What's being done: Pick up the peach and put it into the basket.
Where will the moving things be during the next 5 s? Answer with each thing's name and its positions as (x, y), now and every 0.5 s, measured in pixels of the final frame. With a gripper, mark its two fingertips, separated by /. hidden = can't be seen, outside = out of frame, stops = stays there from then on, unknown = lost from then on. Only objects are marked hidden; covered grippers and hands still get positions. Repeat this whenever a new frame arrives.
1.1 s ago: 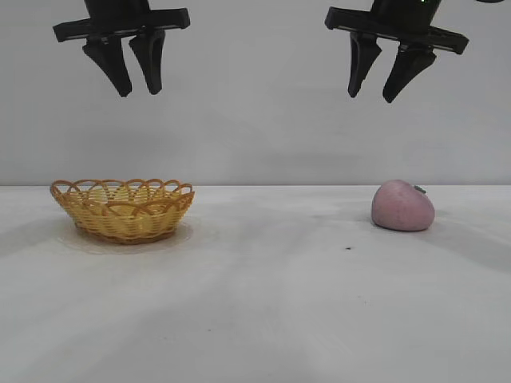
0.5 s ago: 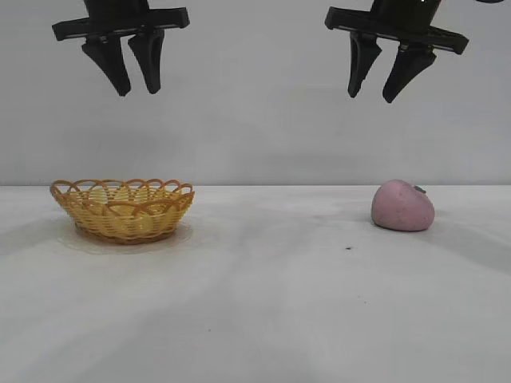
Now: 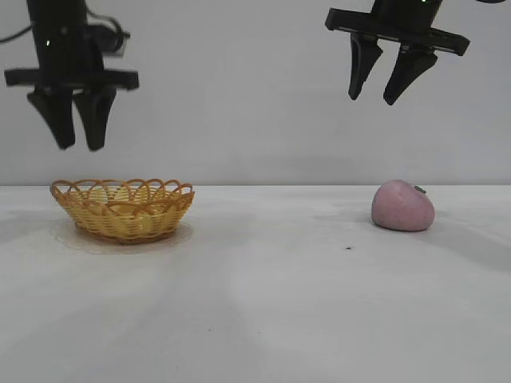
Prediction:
yellow wicker basket: (123, 210) (147, 202) (209, 200) (246, 219) (244, 227) stops
pink peach: (402, 207) (402, 207) (402, 207) (402, 207) (402, 207) (402, 207) (402, 207) (402, 207) (388, 195) (336, 187) (236, 205)
left gripper: (65, 148)/(96, 149) (90, 175)/(111, 175) (133, 190)/(142, 181) (146, 222)/(168, 204) (50, 183)/(93, 169) outside outside outside outside outside outside
right gripper: (353, 99)/(389, 104) (353, 100)/(389, 105) (355, 102)/(392, 108) (356, 103)/(392, 109) (354, 102)/(390, 109) (354, 104)/(389, 110) (354, 106)/(388, 112) (357, 116)/(389, 122) (364, 146)/(388, 146) (330, 170)/(345, 165) (226, 175)/(255, 171)

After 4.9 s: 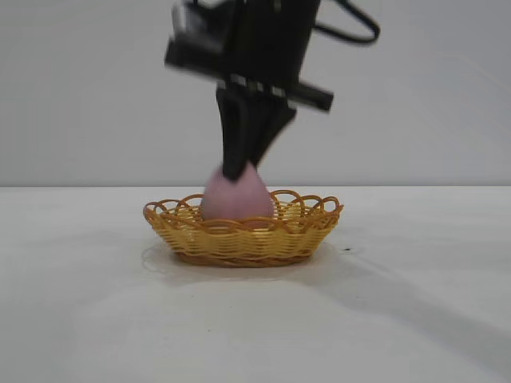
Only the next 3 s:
pink peach: (237, 200) (232, 218) (227, 218) (231, 219) stops
right gripper: (231, 178)/(250, 172) (221, 166)/(281, 169) (457, 156)/(509, 158) (477, 58)/(509, 64) outside outside outside

